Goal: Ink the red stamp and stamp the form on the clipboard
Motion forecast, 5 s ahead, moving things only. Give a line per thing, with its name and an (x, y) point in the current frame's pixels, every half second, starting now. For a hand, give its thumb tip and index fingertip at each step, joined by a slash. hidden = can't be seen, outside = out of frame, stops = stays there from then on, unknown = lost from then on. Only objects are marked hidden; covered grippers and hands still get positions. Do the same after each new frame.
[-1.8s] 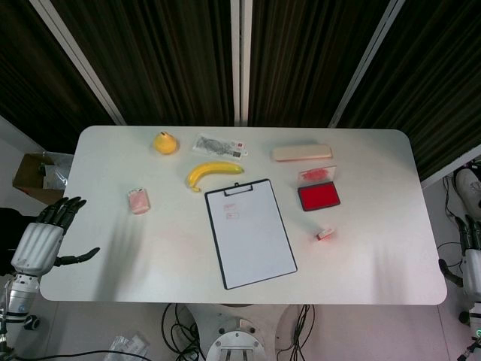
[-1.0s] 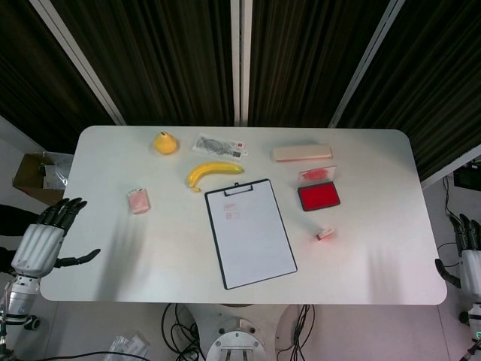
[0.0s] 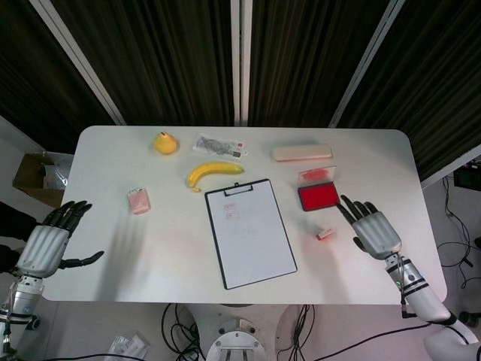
small red and white stamp: (325, 234) (325, 234) (325, 234) (325, 234) (325, 234) (325, 234) (326, 230) (331, 214) (331, 195) (325, 194) (323, 190)
right robot hand: (354, 238)/(336, 203) (347, 241)/(327, 209) (333, 239)/(320, 218) (326, 238)/(319, 224) (326, 237)/(321, 227) (326, 236)/(322, 229) (327, 233)/(324, 226) (332, 217)/(330, 209) (331, 199)/(329, 191) (324, 199)/(322, 190) (322, 194)/(321, 185)

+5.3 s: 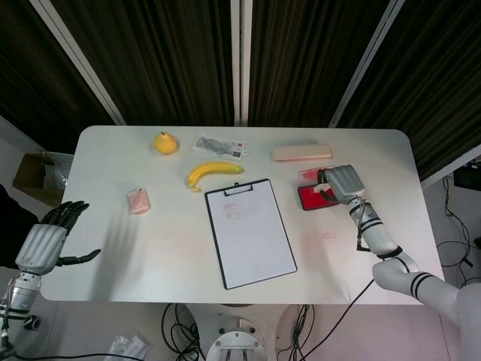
small red and white stamp: (322, 187) (287, 199) (250, 217) (239, 221) (237, 221) (236, 222) (235, 223) (234, 223) (232, 220) (271, 203) (322, 221)
left robot hand: (101, 250)/(89, 204) (99, 251)/(88, 205) (89, 252)/(77, 206) (85, 253)/(71, 207) (82, 253)/(67, 207) (81, 253)/(67, 207) (80, 253)/(66, 207) (79, 253)/(65, 207) (80, 253)/(65, 207) (89, 254)/(75, 208) (99, 255)/(88, 208)
right robot hand: (321, 191)/(319, 183) (289, 202)/(286, 195) (250, 220)/(247, 212) (239, 224)/(236, 216) (237, 225)/(233, 217) (236, 226)/(231, 218) (235, 227)/(230, 219) (234, 227)/(229, 219) (232, 225)/(227, 216) (269, 208)/(267, 199) (322, 224)/(321, 216)

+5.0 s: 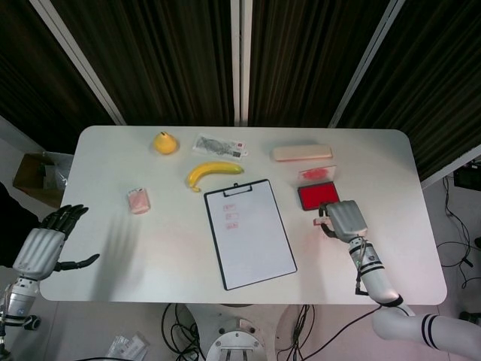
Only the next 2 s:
small red and white stamp: (322, 221) (326, 233) stops
right robot hand: (322, 224)/(321, 216) (326, 237)/(324, 229) (326, 237)/(324, 229) (327, 236)/(323, 228) (331, 237)/(322, 221)

